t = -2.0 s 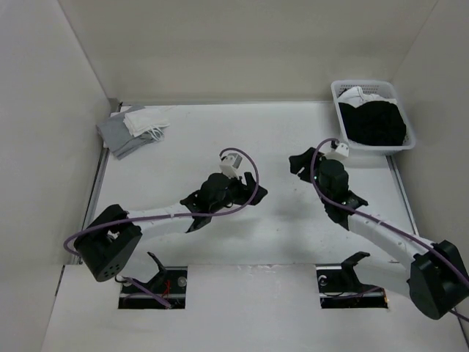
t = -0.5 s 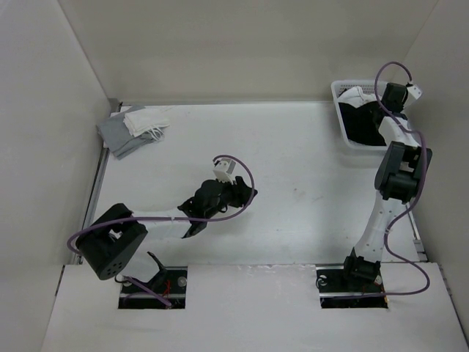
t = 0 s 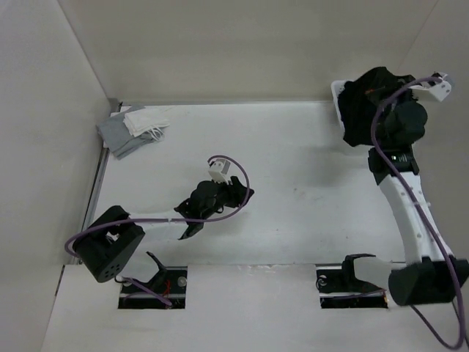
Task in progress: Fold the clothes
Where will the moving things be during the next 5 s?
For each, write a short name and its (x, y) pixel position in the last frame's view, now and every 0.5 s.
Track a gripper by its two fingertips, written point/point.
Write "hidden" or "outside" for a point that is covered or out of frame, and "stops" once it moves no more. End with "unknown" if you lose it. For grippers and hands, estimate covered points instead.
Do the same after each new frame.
black tank top: (368, 104) (319, 133) (287, 184) (255, 234) (255, 235) (255, 235) (255, 235) (254, 234) (251, 223) (255, 192) (247, 178)
robot's left gripper: (242, 187)/(252, 189) (199, 164)/(208, 160) (216, 193)/(223, 193) (265, 211)/(275, 218) (283, 221)/(289, 227) (277, 220)/(282, 225) (276, 221)/(281, 226) (271, 217)/(274, 219) (207, 170)/(209, 170) (177, 171)/(179, 170) (172, 169)/(174, 167)
robot's right gripper: (383, 66)/(383, 66) (313, 98)/(313, 99) (280, 174)/(280, 175) (299, 199)/(304, 203) (323, 194)/(326, 198) (319, 196)/(323, 200) (317, 196)/(322, 202) (313, 199)/(320, 207) (289, 220)/(299, 225) (294, 211)/(294, 211) (298, 154)/(308, 160)

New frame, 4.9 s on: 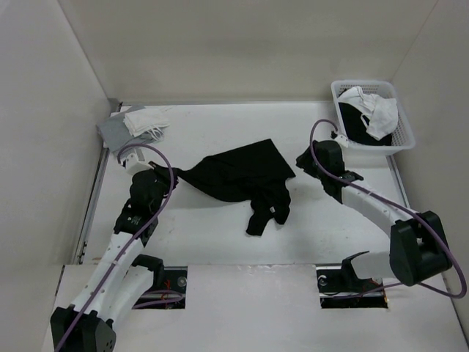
black tank top: (248, 177) (246, 178) (245, 179) (246, 179) (250, 177) (237, 142) (235, 124) (257, 132) (233, 152) (229, 155) (227, 157)
robot's left gripper: (173, 170)/(174, 168) (177, 172)/(179, 170) (178, 171)/(180, 170) (179, 168)/(180, 167) (156, 121)/(157, 120) (137, 127)/(139, 125) (146, 130)/(148, 129) (146, 150)/(148, 149) (191, 202)/(193, 201) (189, 192)/(192, 191) (184, 186)/(187, 185)
robot's right gripper: (299, 158)/(308, 164) (292, 173)/(301, 179) (288, 169)/(291, 172) (292, 162)/(292, 162) (364, 97)/(364, 97) (326, 85)/(326, 85) (293, 56)/(293, 56) (331, 67)/(331, 67) (256, 90)/(264, 94) (271, 107)/(271, 107) (272, 161)/(278, 163)

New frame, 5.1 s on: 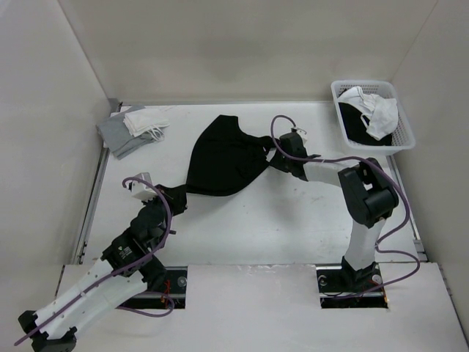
black tank top: (226, 157) (231, 159) (235, 161) (272, 166) (240, 179) (234, 163) (222, 99) (224, 67) (225, 154) (221, 180) (222, 159)
robot's left gripper: (181, 185)/(184, 185) (179, 184)/(181, 183) (175, 181)/(178, 180) (134, 127)/(136, 126) (101, 124)/(102, 123) (147, 120)/(149, 118) (107, 6)/(109, 4) (128, 70)/(131, 69) (143, 186)/(145, 185) (146, 183)/(148, 181) (152, 118)/(153, 116)
robot's right gripper: (271, 162)/(276, 164) (265, 162)/(269, 164) (274, 165)/(274, 165) (344, 117)/(344, 117) (348, 131)/(348, 131) (300, 91)/(300, 91) outside (307, 72)/(307, 72) (286, 201)/(286, 201) (280, 203)/(280, 203) (283, 117)/(283, 117)

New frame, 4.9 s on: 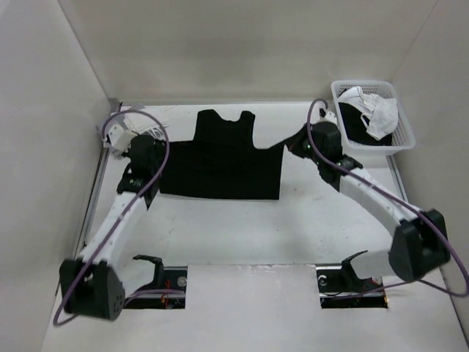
black tank top: (222, 163) (223, 146) (224, 145) (224, 145) (224, 145) (224, 145) (226, 162) (230, 186) (234, 211) (238, 190) (240, 158)
robot's left gripper: (148, 140)/(149, 138) (162, 112)/(167, 107) (174, 157)/(180, 151) (158, 182)/(163, 174) (165, 175)/(166, 172) (166, 174)/(167, 172) (165, 170)/(166, 168) (142, 148)/(144, 147) (148, 161)/(150, 159) (176, 149)/(177, 148) (171, 141)/(173, 139)
robot's right gripper: (286, 140)/(286, 140) (277, 104)/(282, 108) (277, 147)/(277, 147) (277, 169)/(283, 172) (276, 169)/(283, 173) (278, 176)/(283, 179) (278, 176)/(278, 176) (310, 161)/(310, 161) (317, 158)/(317, 158) (292, 143)/(292, 143) (299, 134)/(299, 134)

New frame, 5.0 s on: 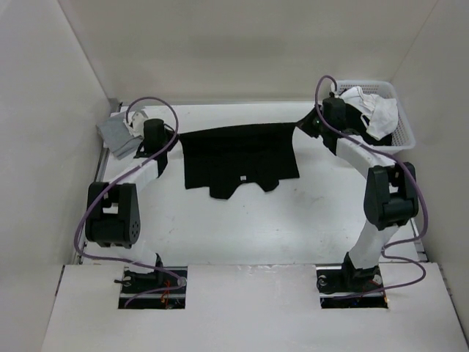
black tank top: (240, 158) (241, 170) (243, 174) (244, 177) (233, 180) (228, 186) (230, 187) (239, 190) (249, 191) (249, 190) (242, 189)
robot's left gripper: (173, 134)/(175, 133) (173, 166)/(175, 164) (171, 198)/(174, 194) (211, 184)/(215, 181) (180, 190)/(184, 186) (192, 182)/(197, 179) (200, 186)/(206, 183) (206, 181)/(211, 179) (216, 183)/(222, 182) (198, 180)/(203, 177) (207, 185)/(213, 182)
robot's right gripper: (297, 124)/(297, 124) (305, 155)/(305, 155) (310, 163)/(314, 167) (300, 153)/(307, 159) (281, 178)/(284, 180) (278, 203)/(285, 205) (271, 187)/(277, 191) (284, 191)/(284, 191) (292, 176)/(292, 176) (233, 171)/(236, 171) (242, 169)/(242, 169)

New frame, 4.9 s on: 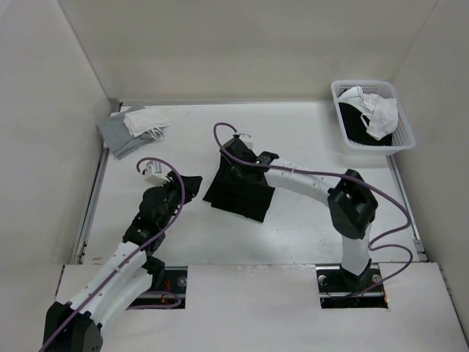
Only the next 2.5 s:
robot's left gripper: (195, 180)/(200, 177) (222, 186)/(228, 184) (182, 190)/(194, 184) (168, 201)/(181, 192) (171, 198)/(183, 190) (171, 197)/(183, 189)
robot's right gripper: (221, 177)/(234, 179) (260, 189)/(260, 189) (275, 184)/(288, 187) (298, 170)/(314, 177) stops

